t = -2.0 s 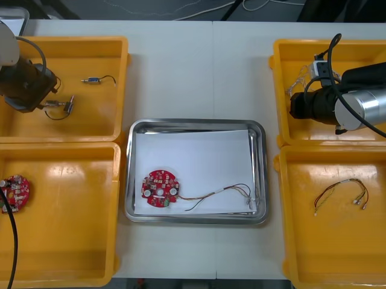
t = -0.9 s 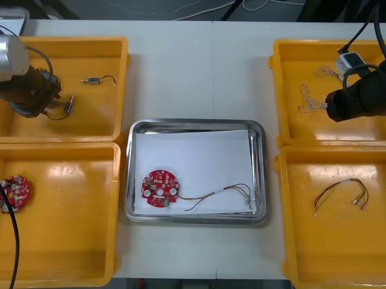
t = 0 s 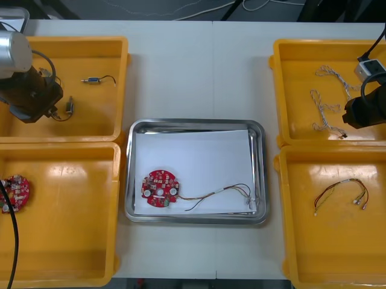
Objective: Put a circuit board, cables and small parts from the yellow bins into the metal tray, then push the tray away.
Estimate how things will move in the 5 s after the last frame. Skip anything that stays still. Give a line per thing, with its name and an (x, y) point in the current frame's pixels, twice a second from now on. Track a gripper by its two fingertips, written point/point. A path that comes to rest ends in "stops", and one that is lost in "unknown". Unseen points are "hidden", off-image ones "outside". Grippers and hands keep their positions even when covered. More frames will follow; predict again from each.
small copper solenoid with black lead: (49, 109) (46, 102) (55, 97) (87, 98) (112, 109) (129, 126) (145, 142) (153, 149) (155, 150) stops
white twisted cable: (326, 115) (326, 115) (326, 115) (326, 115) (326, 115) (325, 115) (325, 115) (332, 110) (344, 102) (358, 95) (362, 93)
robot's left gripper: (54, 110)/(50, 114) (48, 101)/(43, 105) (58, 95)/(52, 98) (92, 94)/(86, 97) (117, 106)/(111, 108) (149, 131)/(143, 132) (153, 147)/(148, 146) (159, 152)/(154, 152) stops
robot's right gripper: (344, 120)/(359, 117) (343, 123)/(362, 119) (340, 110)/(359, 108) (326, 115)/(344, 113) (315, 124)/(333, 122) (314, 122)/(330, 121) (321, 122)/(322, 122) (322, 115)/(322, 115) (339, 106)/(339, 106) (363, 104)/(363, 104) (368, 97)/(369, 97)

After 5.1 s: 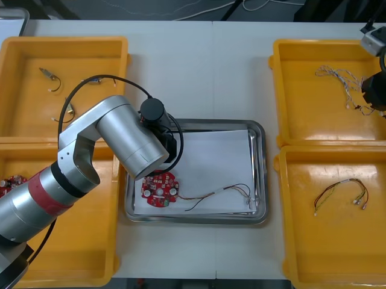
white twisted cable: (360, 95) (343, 98) (322, 105) (286, 127) (253, 149) (230, 155) (224, 157) (222, 153) (221, 152) stops
robot's left gripper: (160, 153)/(154, 153) (167, 153)/(148, 154) (164, 141)/(143, 142) (139, 115)/(118, 119) (101, 95)/(80, 103) (71, 76)/(49, 83) (66, 70)/(45, 76) (67, 88)/(47, 93) (75, 96)/(56, 100) (80, 103)/(63, 108) (76, 107)/(71, 108)
robot's right gripper: (366, 100)/(367, 99) (347, 104)/(348, 104) (329, 112)/(329, 112) (293, 136)/(293, 136) (257, 157)/(257, 157) (230, 158)/(230, 158) (226, 158)/(226, 158) (226, 161)/(226, 157) (226, 170)/(224, 151) (229, 170)/(228, 150) (234, 166)/(242, 147)

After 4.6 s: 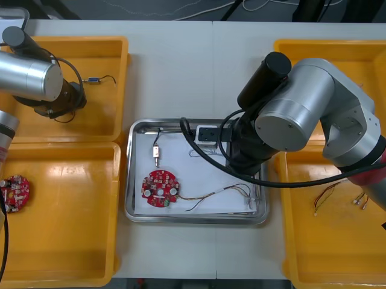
small yellow solenoid with black lead: (68, 111) (66, 110) (65, 109) (73, 110) (87, 112) (114, 126) (138, 140) (152, 147) (162, 151) (165, 152) (166, 152)
robot's left gripper: (80, 104)/(63, 108) (76, 106)/(71, 108) (76, 107)/(70, 109) (70, 109)/(64, 110) (96, 111)/(90, 111) (124, 126)/(118, 127) (151, 137)/(145, 137) (164, 144)/(158, 143) (169, 148)/(163, 148) (173, 149)/(167, 149) (171, 149)/(166, 150)
robot's right gripper: (228, 169)/(230, 149) (239, 164)/(248, 146) (270, 147)/(287, 135) (309, 146)/(331, 141) (347, 152)/(370, 152) (365, 159)/outside (373, 165)/outside (374, 164)/outside (370, 162)/outside (369, 161)/outside (366, 161)/outside

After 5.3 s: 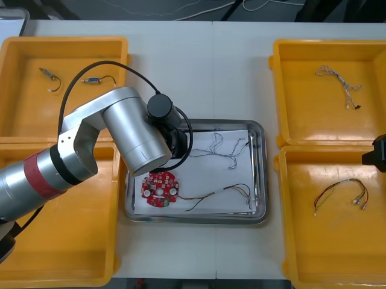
robot's left gripper: (172, 149)/(165, 150) (178, 148)/(159, 149) (167, 139)/(146, 141) (136, 127)/(114, 128) (97, 114)/(74, 115) (64, 130)/(41, 128) (53, 144)/(29, 141) (48, 142)/(24, 140) (45, 139)/(20, 138) stops
robot's right gripper: (363, 162)/outside (362, 162)/(385, 165) (357, 160)/(381, 161) (319, 171)/(340, 165) (277, 179)/(294, 167) (239, 201)/(250, 181) (216, 206)/(221, 184) (201, 221)/(203, 199) (200, 230)/(200, 208) (197, 228)/(197, 206) (197, 231)/(197, 210)

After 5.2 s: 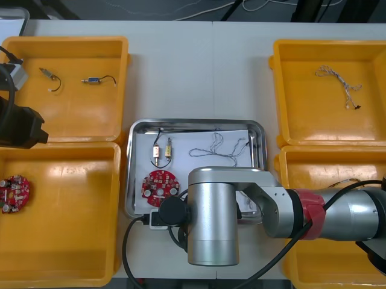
small copper solenoid with black lead: (156, 151) (155, 151) (153, 138) (158, 122) (160, 105) (163, 90) (162, 79) (162, 69) (161, 60) (160, 55) (161, 54)
small yellow solenoid with black lead: (166, 152) (165, 153) (163, 141) (168, 125) (169, 108) (173, 93) (172, 82) (171, 73) (170, 63) (169, 58) (170, 57)
white twisted cable: (220, 151) (218, 151) (215, 137) (218, 121) (219, 105) (221, 91) (220, 80) (219, 70) (217, 60) (216, 56) (217, 55)
metal tray lined with white paper: (196, 171) (195, 171) (194, 156) (197, 139) (196, 122) (198, 107) (197, 95) (197, 84) (197, 74) (196, 68) (197, 67)
round red circuit board: (160, 188) (160, 188) (159, 175) (163, 158) (164, 139) (166, 122) (166, 110) (166, 100) (166, 90) (165, 86) (166, 85)
multicolored wire harness: (220, 195) (219, 195) (217, 179) (220, 162) (219, 144) (220, 129) (219, 116) (218, 105) (218, 93) (217, 88) (218, 87)
robot's right gripper: (197, 230)/(197, 214) (196, 224)/(196, 217) (196, 208)/(196, 201) (200, 189)/(200, 183) (199, 169)/(200, 163) (200, 151)/(200, 146) (200, 137)/(200, 133) (202, 125)/(202, 120) (200, 112)/(200, 108) (198, 108)/(198, 103) (196, 116)/(197, 98)

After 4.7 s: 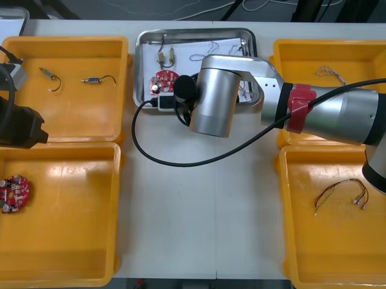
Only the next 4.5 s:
robot's right gripper: (198, 109)/(198, 102) (200, 117)/(200, 98) (206, 121)/(208, 102) (217, 120)/(225, 99) (249, 129)/(262, 111) (297, 130)/(313, 116) (341, 140)/(362, 132) (379, 157)/outside (378, 164)/outside (372, 177)/outside

